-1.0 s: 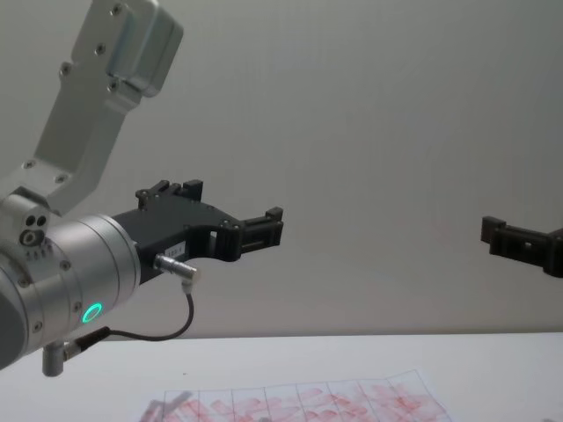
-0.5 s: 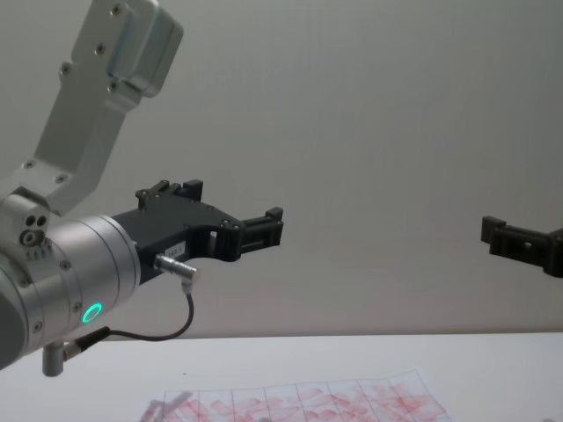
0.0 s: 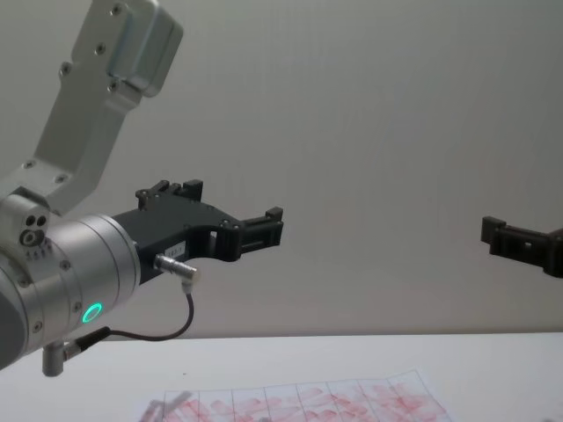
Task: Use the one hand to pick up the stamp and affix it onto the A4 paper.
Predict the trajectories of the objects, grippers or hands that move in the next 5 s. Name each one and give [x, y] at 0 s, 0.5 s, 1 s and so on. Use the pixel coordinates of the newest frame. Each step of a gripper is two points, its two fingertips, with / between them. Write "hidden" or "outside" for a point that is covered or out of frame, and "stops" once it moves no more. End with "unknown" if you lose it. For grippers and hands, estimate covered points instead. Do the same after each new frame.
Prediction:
wooden stamp: hidden hidden hidden hidden hidden hidden hidden hidden [558, 366] [506, 323] [422, 324]
right gripper: [488, 229]/[561, 205] [535, 250]/[561, 226] outside outside outside [560, 420]/[561, 400] [558, 419]/[561, 398] [561, 416]/[561, 403] [547, 380]/[561, 372] [484, 325]/[509, 316] [400, 321]/[426, 312]

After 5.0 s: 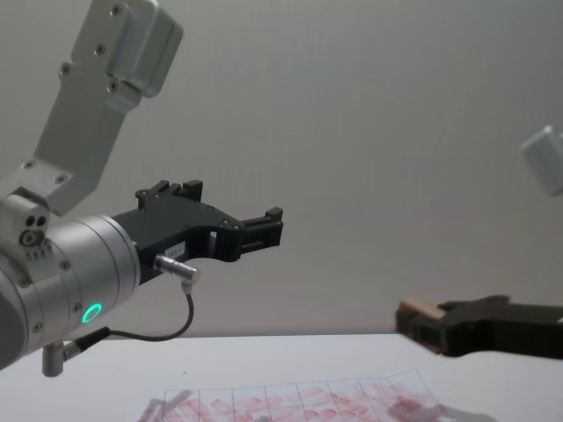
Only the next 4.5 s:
wooden stamp: [422, 324] [377, 390] [373, 411] [398, 385] [428, 348] hidden hidden hidden hidden hidden
grid paper with red marks: [308, 404] [308, 404] [307, 407] [314, 404] stops
right gripper: [400, 321]/[426, 312] [358, 394]/[384, 385] [354, 419]/[380, 408] [378, 391]/[404, 380] [406, 350]/[432, 340] outside outside outside [560, 404]/[561, 389] [549, 412]/[561, 390]

